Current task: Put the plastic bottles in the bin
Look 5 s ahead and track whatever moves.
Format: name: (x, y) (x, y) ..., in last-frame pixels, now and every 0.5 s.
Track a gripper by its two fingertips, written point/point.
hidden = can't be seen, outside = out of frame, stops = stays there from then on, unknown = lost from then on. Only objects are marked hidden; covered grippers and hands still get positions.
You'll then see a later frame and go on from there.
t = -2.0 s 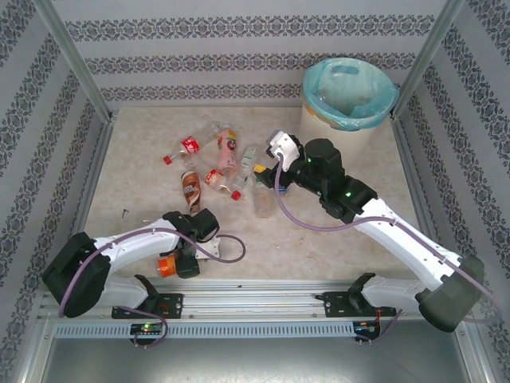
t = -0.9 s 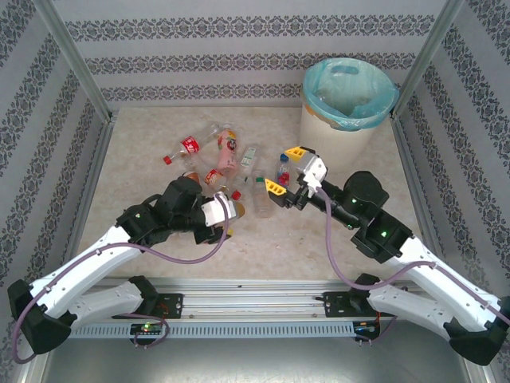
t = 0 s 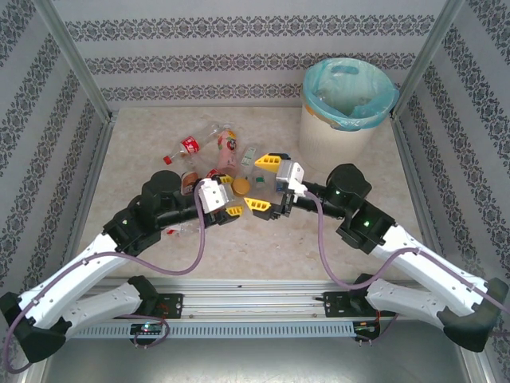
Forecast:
orange juice bottle: (235, 193) (234, 191) (233, 190) (251, 167) (298, 114) (351, 64) (351, 82) (358, 94) hidden hidden hidden
robot's left gripper: (237, 186)/(243, 206) (237, 182)/(244, 203) (236, 181)/(243, 201) (230, 164)/(248, 200) (216, 147)/(242, 177) (215, 148)/(245, 167) (210, 158)/(239, 175) (212, 162)/(240, 178) (213, 162)/(241, 178) (210, 158)/(237, 172) (169, 161)/(194, 158)
robot's right gripper: (245, 198)/(254, 166) (229, 200)/(234, 175) (225, 193)/(229, 176) (237, 175)/(244, 160) (300, 96)/(315, 87) (345, 51)/(362, 47) (352, 65)/(367, 64) (361, 77)/(374, 77) (358, 68)/(380, 68) (350, 61)/(372, 60) (301, 83)/(326, 74)

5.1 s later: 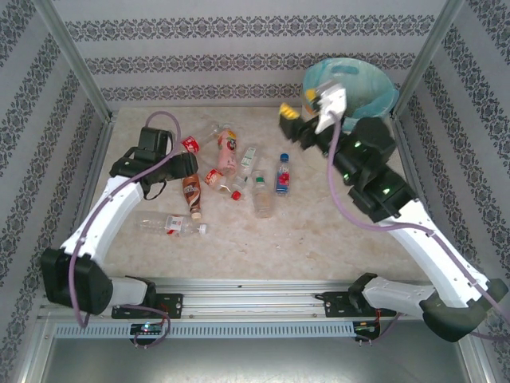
brown coffee bottle: (191, 193) (191, 193) (193, 194) (192, 194) (186, 183) (180, 164) (198, 157) (222, 162) (231, 164) (240, 159) (274, 132)
robot's left gripper: (171, 168)/(193, 164) (180, 189)/(200, 183) (182, 200)/(201, 196) (186, 202)/(200, 200) (182, 194)/(193, 192) (174, 165)/(185, 166) (207, 163)/(215, 172) (224, 162)/(231, 175) (236, 168)/(241, 181) (229, 155)/(244, 181) (208, 140)/(232, 165)
robot's right gripper: (283, 105)/(306, 93) (250, 165)/(269, 152) (244, 160)/(263, 148) (242, 161)/(261, 149) (246, 160)/(265, 148) (249, 158)/(268, 146) (232, 172)/(247, 150) (221, 186)/(234, 156) (221, 175)/(235, 151) (226, 168)/(237, 151) (263, 123)/(279, 110)

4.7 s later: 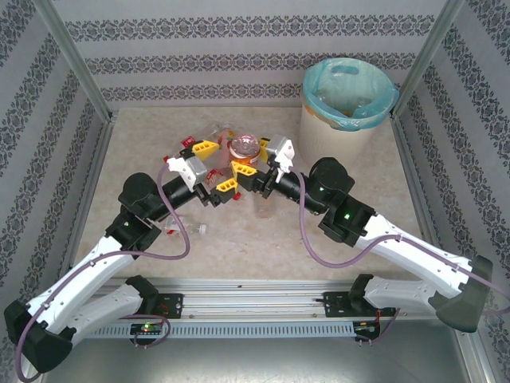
brown coffee bottle: (245, 156) (294, 116) (344, 76) hidden hidden hidden hidden hidden hidden hidden hidden
robot's left gripper: (220, 147)/(239, 176) (209, 137)/(233, 157) (206, 139)/(231, 150) (201, 145)/(227, 155) (200, 147)/(226, 156) (194, 153)/(220, 158) (168, 195)/(195, 190) (154, 197)/(184, 205) (164, 212)/(172, 239) (168, 211)/(175, 235) (177, 214)/(183, 228)
robot's right gripper: (233, 162)/(245, 146) (296, 83)/(315, 73) (338, 67)/(355, 65) (329, 75)/(354, 74) (330, 75)/(353, 74) (313, 58)/(341, 52) (245, 155)/(264, 139) (248, 158)/(268, 143) (258, 157)/(279, 141) (259, 162)/(279, 145) (259, 162)/(279, 146)

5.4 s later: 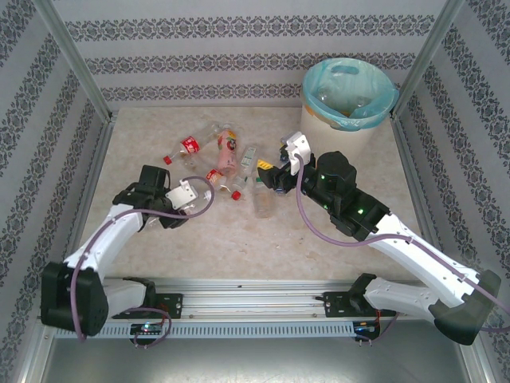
clear bottle with white cap: (178, 209) (185, 195) (198, 181) (198, 179) (200, 176) (226, 152) (284, 110) (339, 78) (343, 89) (346, 100) (349, 110)
robot's left gripper: (176, 203)/(184, 216) (179, 192)/(190, 206) (190, 180)/(200, 195) (192, 180)/(201, 195) (193, 175)/(207, 196) (187, 165)/(207, 192) (186, 161)/(207, 187) (186, 164)/(207, 190) (189, 167)/(209, 192) stops
robot's right gripper: (259, 161)/(279, 146) (248, 167)/(266, 150) (213, 175)/(224, 153) (193, 170)/(200, 157) (191, 166)/(195, 158) (204, 155)/(211, 146) (316, 39)/(331, 34) (337, 48)/(349, 44) (346, 72)/(357, 70) (347, 90)/(357, 89) (347, 100)/(357, 100)

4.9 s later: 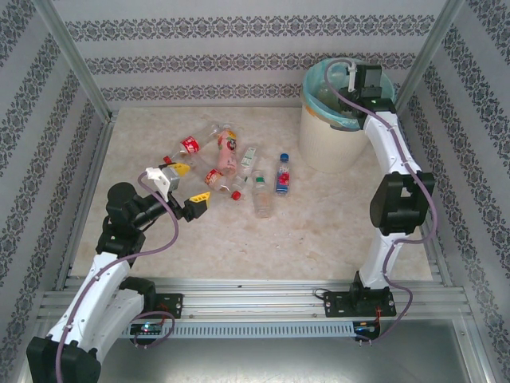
cola bottle with red cap: (210, 176) (210, 176) (210, 176) (210, 176) (210, 176) (208, 178) (204, 181) (192, 191) (185, 187) (179, 180) (173, 173)
robot's left gripper: (191, 169)/(210, 193) (191, 169)/(211, 193) (189, 167)/(209, 189) (175, 146)/(197, 152) (186, 165)/(207, 157) (191, 178)/(210, 166) (191, 181)/(209, 170) (181, 192)/(199, 184) (180, 196)/(198, 190) (178, 188)/(192, 183) (165, 162)/(180, 161)
robot's right gripper: (348, 95)/(358, 94) (347, 101)/(357, 101) (333, 65)/(360, 62) (294, 96)/(320, 87) (274, 148)/(297, 137) (280, 147)/(304, 136) (273, 147)/(297, 136) (260, 149)/(282, 137) (264, 152)/(287, 140) (266, 152)/(289, 140) (247, 144)/(269, 130)

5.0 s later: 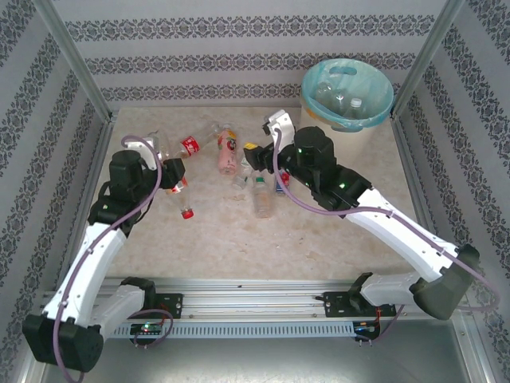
cola bottle with red cap: (173, 173) (175, 170) (181, 165) (191, 168) (195, 173) (198, 173) (198, 173) (214, 155) (271, 110) (322, 69) (332, 54)
robot's left gripper: (165, 162)/(180, 161) (167, 158)/(181, 161) (180, 151)/(192, 158) (196, 154)/(203, 168) (202, 159)/(205, 176) (205, 159)/(206, 175) (204, 161)/(206, 179) (183, 151)/(200, 180) (165, 147)/(192, 165) (156, 164)/(185, 168) (172, 166)/(196, 170)
robot's right gripper: (247, 144)/(269, 130) (227, 150)/(245, 131) (222, 163)/(236, 136) (209, 172)/(220, 147) (194, 173)/(200, 146) (184, 171)/(188, 145) (181, 165)/(182, 149) (192, 157)/(196, 141) (267, 84)/(283, 72) (307, 59)/(325, 50) (316, 32)/(334, 24)

